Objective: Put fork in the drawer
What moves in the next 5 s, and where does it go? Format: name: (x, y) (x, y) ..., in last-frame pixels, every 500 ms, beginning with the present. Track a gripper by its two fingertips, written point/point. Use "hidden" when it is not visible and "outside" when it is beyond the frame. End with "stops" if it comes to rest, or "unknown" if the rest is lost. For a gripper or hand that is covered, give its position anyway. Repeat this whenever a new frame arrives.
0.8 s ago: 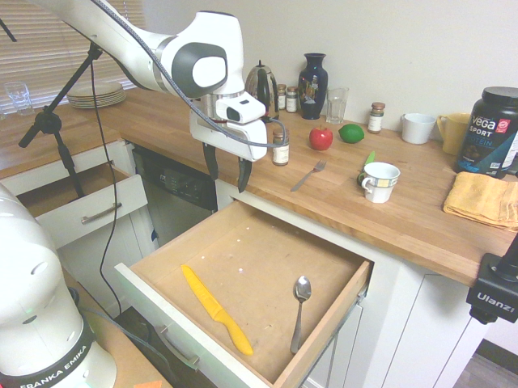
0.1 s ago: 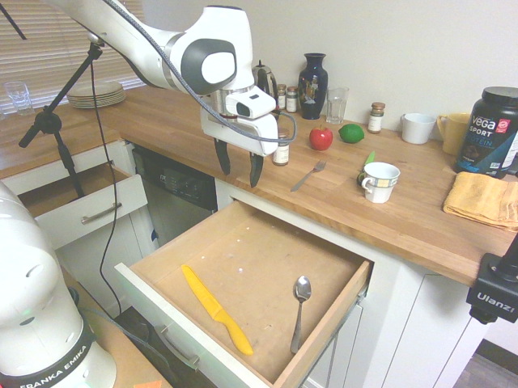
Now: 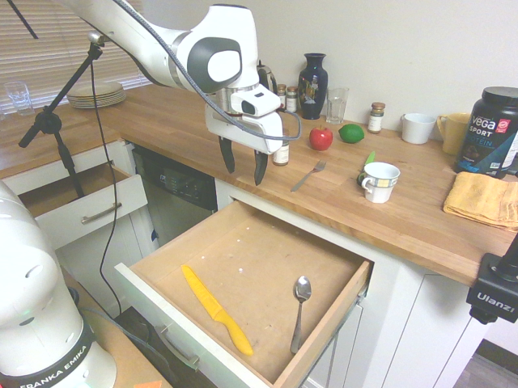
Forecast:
metal fork: (309, 175) (309, 175) (309, 175) (309, 175) (309, 175) (309, 175) (309, 175) (309, 175) (310, 175) (311, 169) (311, 158)
gripper: (260, 182)/(236, 171) (291, 170)/(267, 160) (309, 169)/(285, 160) (320, 168)/(297, 159) (322, 171)/(299, 163) (323, 177)/(300, 168) (323, 177)/(304, 170) (319, 176)/(310, 172) (314, 173)/(313, 173) (316, 167)/(316, 167) (315, 157)/(315, 157)

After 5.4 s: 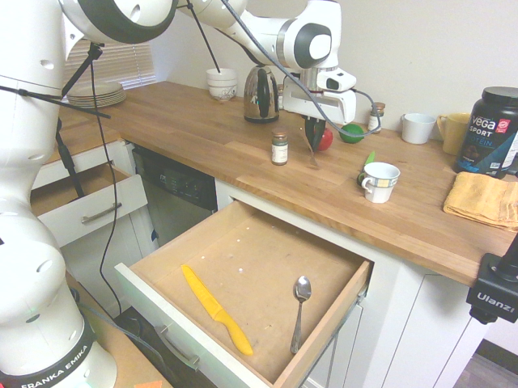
metal fork: (311, 150) (309, 146) (293, 155) (277, 164) (261, 175) (249, 194) (236, 213) (239, 230) (245, 247) (243, 254) (242, 266)
gripper: (314, 148)/(314, 148) (313, 144)/(313, 144) (302, 145)/(302, 145) (284, 158)/(284, 158) (266, 171)/(266, 171) (250, 186)/(250, 186) (240, 208)/(240, 208) (246, 231)/(246, 231) (250, 245)/(250, 245) (247, 250)/(247, 250) (247, 262)/(247, 262)

